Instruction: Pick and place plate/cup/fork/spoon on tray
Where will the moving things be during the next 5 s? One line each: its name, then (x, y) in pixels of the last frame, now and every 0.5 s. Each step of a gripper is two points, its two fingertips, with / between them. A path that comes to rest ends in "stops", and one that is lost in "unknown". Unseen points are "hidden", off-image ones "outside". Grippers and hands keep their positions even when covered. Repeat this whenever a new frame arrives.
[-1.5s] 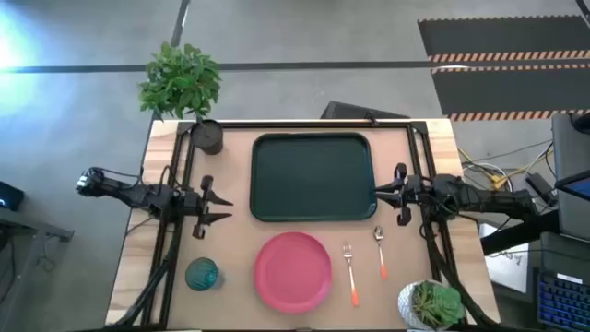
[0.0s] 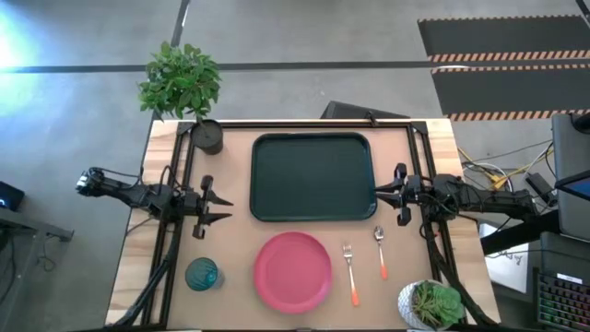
robot's left gripper: (233, 207)/(232, 215) (233, 207)/(232, 215) (233, 207)/(232, 215) (233, 207)/(232, 215) (227, 191)/(227, 199) (202, 171)/(201, 180) (201, 170)/(199, 179) (201, 170)/(199, 178) (201, 170)/(199, 178) stops
robot's right gripper: (374, 195)/(374, 191) (374, 195)/(374, 191) (374, 195)/(374, 191) (379, 182)/(379, 179) (394, 165)/(394, 162) (394, 165)/(394, 162) (396, 166)/(395, 164) (398, 163)/(396, 158) (388, 170)/(391, 164) (361, 184)/(364, 179) (327, 217)/(332, 209)

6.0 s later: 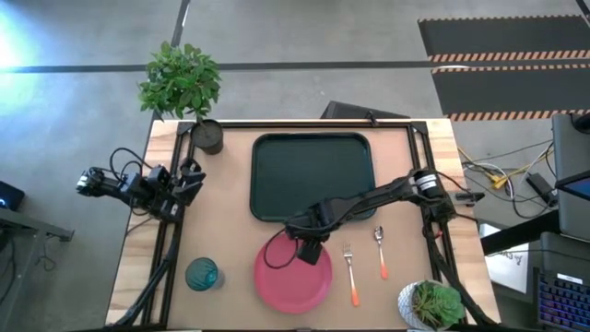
pink plate: (293, 272) (293, 273) (293, 275) (294, 243) (295, 203) (301, 171) (308, 177) (312, 183) stops
robot's right gripper: (310, 246)/(314, 236) (308, 244)/(312, 235) (308, 245)/(310, 242) (304, 244)/(304, 244) (309, 197)/(310, 197) (327, 147)/(327, 147) (334, 153)/(334, 153) (338, 166)/(338, 166) (338, 173)/(338, 173) stops

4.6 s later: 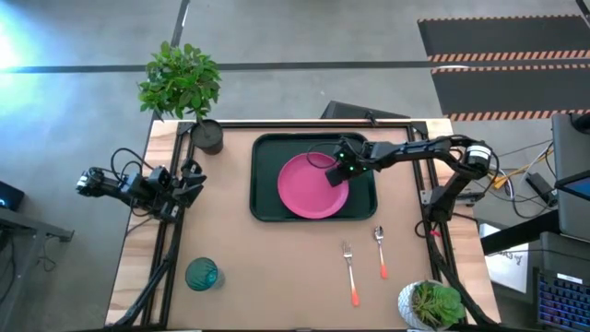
translucent teal cup: (204, 274) (204, 274) (204, 274) (204, 274) (204, 274) (204, 274) (204, 274) (203, 274) (201, 272) (209, 275) (227, 237)
robot's left gripper: (206, 179)/(203, 187) (206, 179)/(203, 187) (207, 179)/(204, 187) (223, 174)/(224, 181) (222, 202)/(222, 208) (212, 227)/(212, 234) (217, 245)/(218, 252) (199, 256)/(198, 264) (204, 256)/(204, 264) (211, 267)/(211, 268) (229, 226)/(229, 226)
robot's right gripper: (337, 173)/(337, 173) (334, 173)/(339, 171) (326, 166)/(331, 162) (309, 148)/(314, 143) (301, 152)/(304, 144) (300, 167)/(302, 159) (307, 179)/(308, 170) stops

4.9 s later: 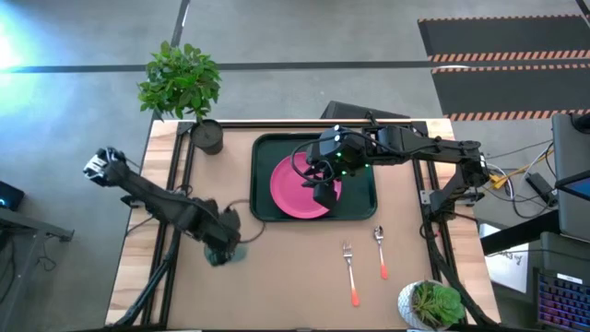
translucent teal cup: (224, 251) (241, 181) (255, 148) (261, 144) (261, 145) (262, 146) (262, 144) (263, 143) stops
robot's left gripper: (225, 239)/(225, 239) (239, 157)/(239, 157) (253, 140)/(253, 140) (261, 131)/(261, 131) (260, 133)/(260, 133) (262, 137)/(262, 137) (259, 134)/(260, 134) (263, 125)/(264, 127) (261, 113)/(263, 115) (251, 121)/(252, 123) (217, 134)/(218, 136)
robot's right gripper: (309, 180)/(309, 172) (309, 180)/(310, 172) (310, 178)/(311, 170) (311, 178)/(312, 169) (311, 178)/(312, 169) (311, 178)/(312, 169) (311, 178)/(312, 170) (311, 178)/(312, 170) (311, 178)/(312, 170) (326, 186)/(327, 178) (354, 213)/(359, 206)

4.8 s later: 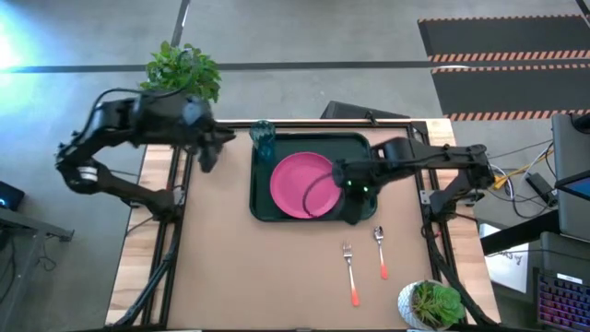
robot's left gripper: (229, 131)/(230, 134) (213, 143)/(213, 145) (205, 145)/(206, 147) stops
robot's right gripper: (345, 203)/(348, 196) (362, 223)/(369, 218) (378, 253)/(386, 250) (377, 256)/(388, 252) (378, 268)/(389, 266) (379, 261)/(389, 260) (370, 252)/(380, 250) (372, 254)/(382, 252) (370, 255)/(379, 254) (376, 254)/(377, 254) (375, 254)/(375, 254)

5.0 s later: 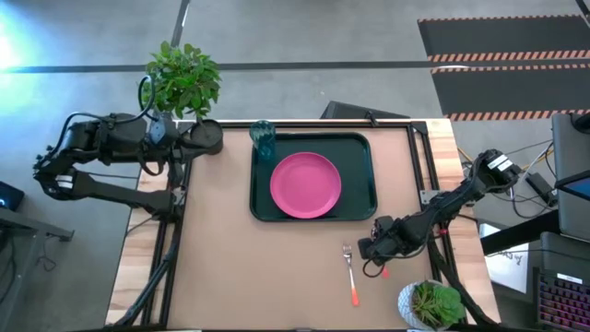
spoon with orange handle: (380, 252) (369, 219) (360, 186) (351, 177) (345, 184) (348, 187) (349, 189) (349, 184) stops
robot's right gripper: (375, 254)/(375, 254) (367, 238)/(367, 238) (360, 182)/(360, 182) (348, 172)/(348, 172) (342, 181)/(342, 181) (345, 185)/(345, 185) (344, 188)/(344, 188) (344, 183)/(344, 183) (345, 182)/(345, 182) (344, 182)/(345, 182) (341, 178)/(342, 177)

